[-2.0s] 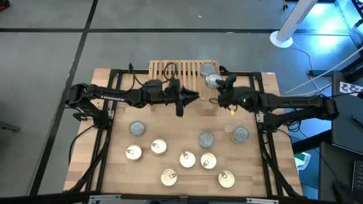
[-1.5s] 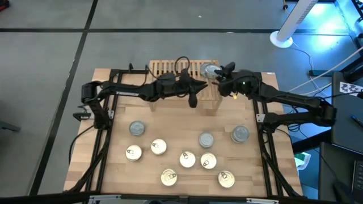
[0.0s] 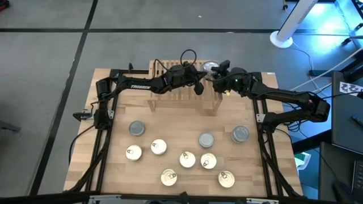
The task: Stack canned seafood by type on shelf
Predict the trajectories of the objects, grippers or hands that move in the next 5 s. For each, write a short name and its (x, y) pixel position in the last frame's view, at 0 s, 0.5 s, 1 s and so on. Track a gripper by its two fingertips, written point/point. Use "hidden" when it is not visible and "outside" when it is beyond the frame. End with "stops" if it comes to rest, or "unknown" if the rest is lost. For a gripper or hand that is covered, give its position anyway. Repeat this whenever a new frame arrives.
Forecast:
robot's left gripper: (207, 73)/(207, 74) (209, 76)/(209, 76) (211, 75)/(211, 75) (211, 73)/(211, 73) (209, 73)/(209, 73) (208, 73)/(208, 73) (199, 82)/(199, 82) (173, 118)/(173, 118) (161, 132)/(162, 134) (154, 133)/(156, 137) (153, 136)/(155, 139)
robot's right gripper: (212, 74)/(212, 68) (211, 74)/(211, 68) (211, 74)/(211, 68) (211, 74)/(211, 68) (211, 74)/(211, 68) (215, 72)/(215, 66) (211, 82)/(211, 76) (201, 110)/(200, 104) (201, 136)/(198, 128) (198, 143)/(194, 137) (197, 145)/(192, 140)

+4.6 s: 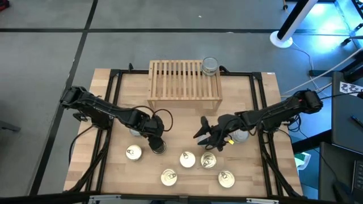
purple can with gold lid: (159, 147) (159, 147) (159, 147) (159, 147) (160, 148) (162, 150) (168, 146) (175, 140) (176, 135) stops
robot's left gripper: (154, 135)/(156, 139) (154, 137)/(156, 140) (154, 138)/(155, 141) (153, 141)/(155, 143) (154, 142)/(155, 143) (156, 143)/(156, 143) (162, 141)/(162, 141) (170, 134)/(170, 134) (171, 131)/(171, 131) stops

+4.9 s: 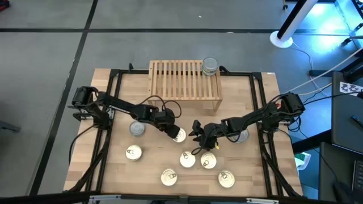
purple can with gold lid: (179, 135) (178, 135) (179, 135) (180, 136) (180, 135) (177, 129) (178, 127) (179, 126) stops
robot's right gripper: (193, 140)/(189, 136) (193, 139)/(189, 135) (189, 139)/(185, 135) (191, 139)/(187, 135) (193, 140)/(188, 136) (193, 142)/(188, 139) (189, 135)/(186, 131) (186, 132)/(183, 127) (186, 134)/(182, 128) (187, 131)/(183, 125) (186, 130)/(182, 126)

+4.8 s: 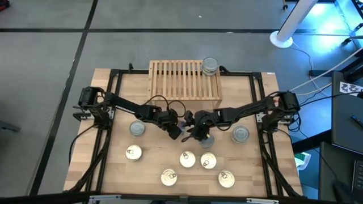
purple can with gold lid: (180, 126) (182, 126) (184, 126) (184, 126) (184, 126) (185, 129) (185, 131) (187, 132) (187, 132) (182, 129) (177, 126)
robot's left gripper: (176, 129)/(176, 129) (179, 127)/(179, 127) (181, 127)/(181, 127) (181, 127)/(181, 127) (181, 127)/(181, 127) (181, 130)/(181, 130) (183, 129)/(183, 129) (185, 129)/(185, 129) (185, 129)/(185, 129) (183, 127)/(183, 127) (179, 120)/(179, 120)

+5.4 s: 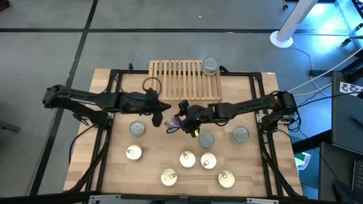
purple can with gold lid: (173, 123) (170, 103) (169, 87) stops
robot's left gripper: (171, 106)/(171, 106) (166, 99)/(166, 99) (169, 99)/(169, 99) (173, 96)/(173, 96) (173, 93)/(173, 93) (172, 90)/(172, 90) (170, 89)/(170, 89) (170, 89)/(170, 89) (172, 104)/(172, 104) (166, 122)/(166, 122) (167, 134)/(167, 134)
robot's right gripper: (178, 122)/(175, 116) (175, 103)/(172, 97) (175, 89)/(173, 83) (174, 88)/(171, 82) (173, 88)/(171, 82) (174, 90)/(171, 82) (177, 89)/(173, 82) (178, 92)/(174, 85) (179, 103)/(176, 97) (194, 123)/(189, 115) (204, 130)/(199, 122)

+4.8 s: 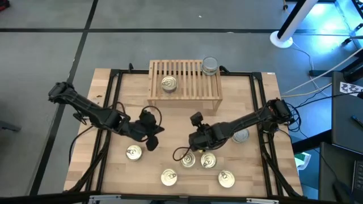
robot's left gripper: (164, 130)/(164, 130) (176, 142)/(176, 142) (181, 153)/(181, 153) (183, 157)/(183, 157) (180, 150)/(182, 154) (179, 153)/(181, 156) stops
robot's right gripper: (199, 128)/(194, 120) (210, 136)/(205, 126) (208, 152)/(202, 142) (200, 154)/(194, 143) (200, 154)/(194, 144) (204, 156)/(196, 146) (210, 150)/(203, 141) (208, 150)/(201, 142) (208, 155)/(202, 147) (210, 151)/(204, 144) (203, 155)/(197, 148)

